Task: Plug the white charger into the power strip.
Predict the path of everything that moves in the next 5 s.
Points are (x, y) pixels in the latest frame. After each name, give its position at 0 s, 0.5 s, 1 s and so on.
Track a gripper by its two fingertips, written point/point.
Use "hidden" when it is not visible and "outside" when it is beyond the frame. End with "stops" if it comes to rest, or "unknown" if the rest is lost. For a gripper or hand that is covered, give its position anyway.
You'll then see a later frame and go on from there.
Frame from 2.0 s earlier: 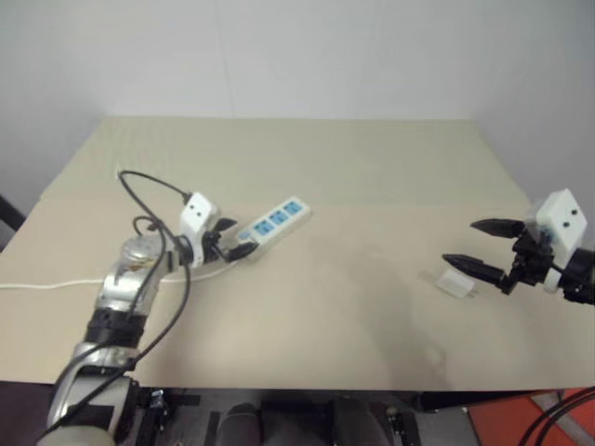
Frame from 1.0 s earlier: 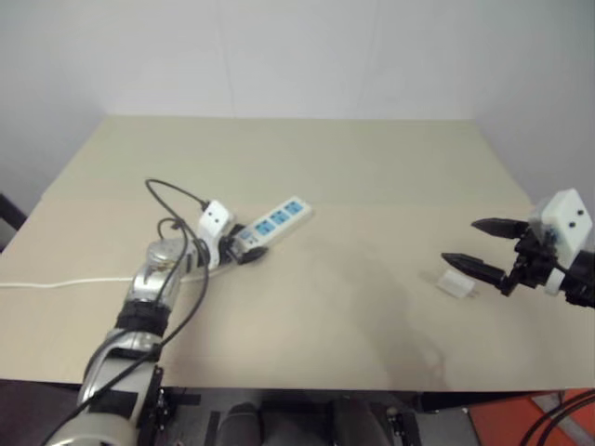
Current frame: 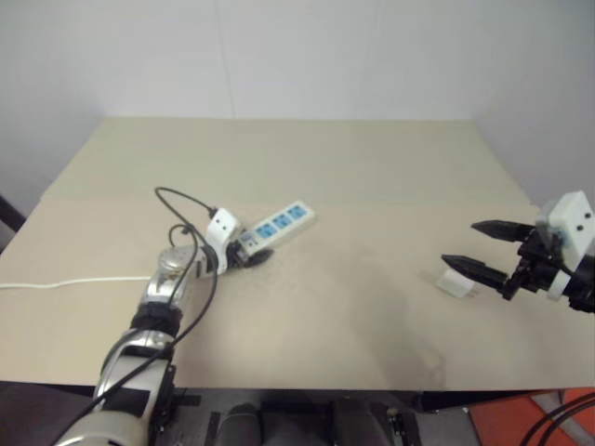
white power strip with blue sockets: (276, 230) (280, 232) (309, 262) (326, 282) (328, 282) (337, 285) (339, 286) (339, 286) (337, 285) (337, 286) (335, 290)
white charger: (456, 283) (456, 283) (459, 285) (461, 286) (463, 286) (468, 289) (470, 290) (469, 290) (467, 289) (441, 274) (368, 226)
left gripper: (274, 251)/(254, 230) (275, 254)/(257, 232) (291, 281)/(282, 246) (307, 300)/(299, 265) (309, 300)/(301, 266) (316, 302)/(310, 267) (319, 303)/(312, 268) (318, 303)/(311, 268) (317, 303)/(309, 268) (315, 305)/(308, 268) (312, 307)/(308, 270)
right gripper: (441, 256)/(470, 226) (441, 255)/(471, 223) (442, 255)/(471, 223) (441, 261)/(467, 229) (449, 259)/(474, 228) (464, 263)/(489, 238) (460, 284)/(480, 260) (447, 298)/(464, 274) (441, 297)/(457, 274) (418, 274)/(428, 262) (351, 219)/(358, 210)

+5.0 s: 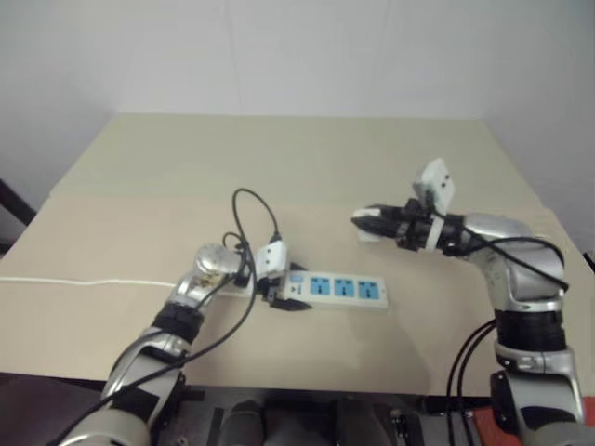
white charger: (368, 226) (334, 251) (316, 266) (308, 270) (318, 276) (319, 277) (311, 278) (311, 278) (311, 279) (314, 279) (316, 276)
right gripper: (351, 219)/(358, 210) (319, 248)/(325, 237) (301, 265)/(308, 252) (291, 269)/(298, 256) (304, 277)/(311, 262) (306, 279)/(312, 263) (298, 281)/(305, 263) (298, 285)/(304, 263) (295, 305)/(306, 266) (309, 305)/(318, 267) (344, 287)/(349, 253)

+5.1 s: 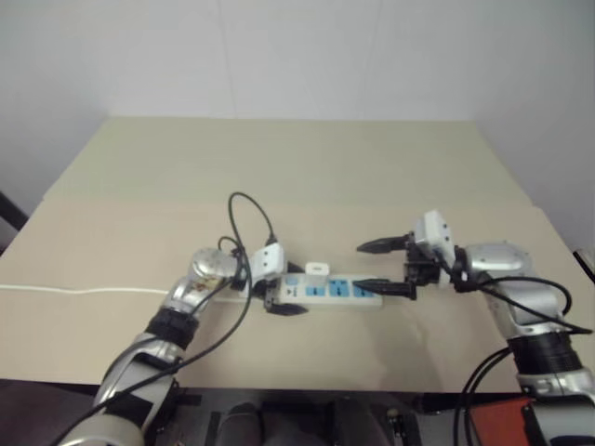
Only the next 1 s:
left gripper: (309, 310)/(306, 272) (295, 290)/(295, 248) (228, 275)/(222, 235)
right gripper: (351, 282)/(356, 249) (369, 280)/(376, 247) (413, 276)/(426, 247)

